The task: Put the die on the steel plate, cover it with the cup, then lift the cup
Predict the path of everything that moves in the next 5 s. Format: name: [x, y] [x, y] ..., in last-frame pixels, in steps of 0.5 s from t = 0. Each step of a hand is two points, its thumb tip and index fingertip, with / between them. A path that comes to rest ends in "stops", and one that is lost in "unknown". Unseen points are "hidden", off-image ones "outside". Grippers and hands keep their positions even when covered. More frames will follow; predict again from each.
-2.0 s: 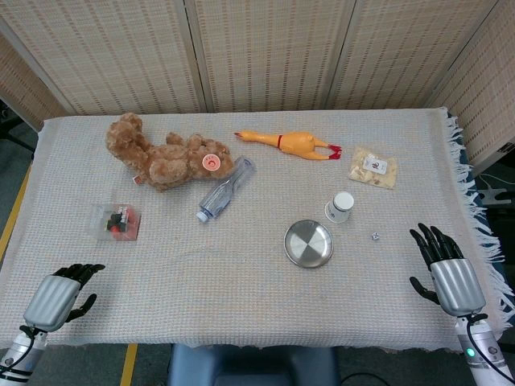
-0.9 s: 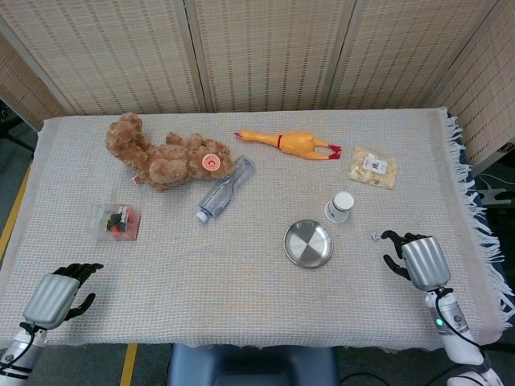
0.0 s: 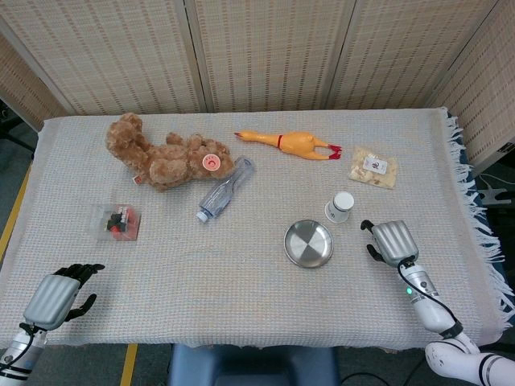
small white die: [375, 236] [375, 236] [375, 236] [375, 236] [375, 236] [376, 237] [370, 239] [352, 244] [325, 247] [320, 250] [320, 250]
right robot hand: [369, 246]/[362, 228] [379, 236]/[376, 222] [384, 241]/[380, 226] [383, 243]/[379, 230] [380, 242]/[376, 231] [378, 241]/[376, 232] [373, 243]/[371, 234] [355, 248]/[353, 239] [329, 250]/[326, 240] [325, 247]/[318, 229] [334, 225]/[326, 206]

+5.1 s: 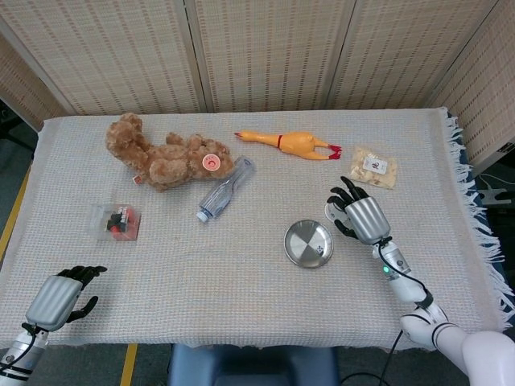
white paper cup: [340, 207] [340, 207] [340, 207] [340, 207] [340, 206] [327, 212] [309, 227] [301, 240] [304, 240] [311, 243] [314, 241]
right robot hand: [336, 221]/[327, 201] [344, 215]/[338, 194] [349, 212]/[344, 192] [345, 212]/[339, 190] [340, 214]/[334, 191] [329, 220]/[325, 200] [312, 235]/[307, 215] [305, 247]/[297, 227] [307, 247]/[299, 228] [313, 251]/[306, 232] [316, 250]/[309, 231]

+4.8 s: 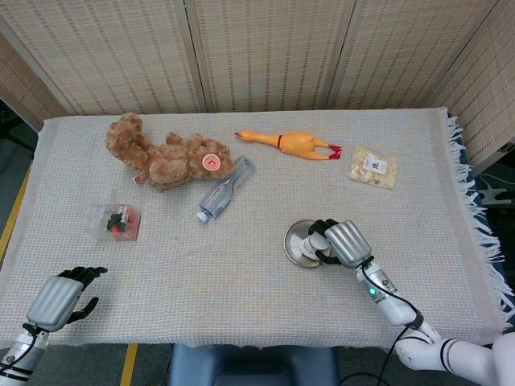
white paper cup: [315, 244] [313, 237] [296, 245] [302, 239] [298, 245] [300, 244] [298, 246] [295, 248] [302, 244] [356, 216] [361, 209]
round steel plate: [308, 244] [308, 244] [299, 253] stops
right robot hand: [317, 253]/[310, 233] [314, 245]/[307, 227] [294, 255]/[286, 236] [299, 248]/[292, 230] [296, 254]/[289, 236] [298, 254]/[291, 236] [296, 256]/[289, 239] [293, 258]/[287, 240] [298, 256]/[292, 237] [351, 227]/[349, 208] [365, 236]/[363, 196]

